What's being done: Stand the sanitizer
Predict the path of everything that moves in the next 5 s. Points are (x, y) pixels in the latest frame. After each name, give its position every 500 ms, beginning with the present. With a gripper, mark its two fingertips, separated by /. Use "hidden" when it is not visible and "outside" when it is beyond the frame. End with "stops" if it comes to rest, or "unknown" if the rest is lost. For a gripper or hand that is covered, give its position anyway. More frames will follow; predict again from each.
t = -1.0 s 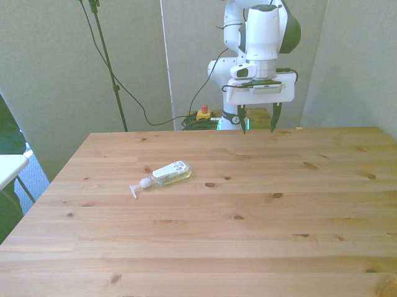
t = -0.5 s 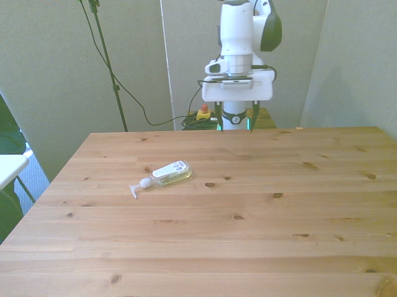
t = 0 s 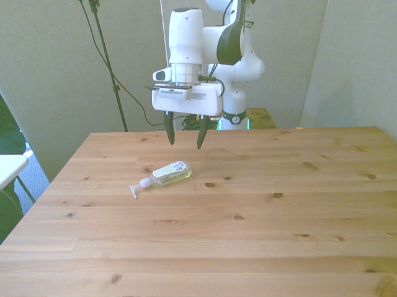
clear sanitizer pump bottle: (166, 175) (166, 175) (166, 175) (166, 175) (166, 176) (166, 176) (167, 180) (169, 184) (181, 198) (189, 201) (185, 204)
robot gripper: (172, 145)/(198, 149) (142, 159)/(162, 168) (127, 175)/(143, 188) (128, 184)/(141, 196) (131, 187)/(140, 195) (134, 188)/(140, 192) (138, 179)/(144, 182) (143, 170)/(148, 173) (166, 168)/(171, 171) (175, 171)/(181, 174) (172, 170)/(183, 176)

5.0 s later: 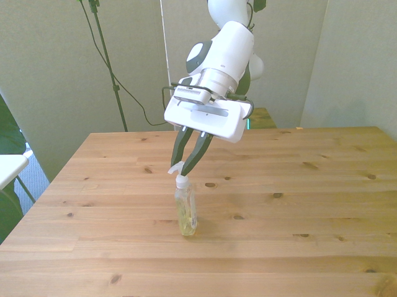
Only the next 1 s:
robot gripper: (172, 170)/(183, 176) (175, 174)/(198, 185) (178, 162)/(208, 171)

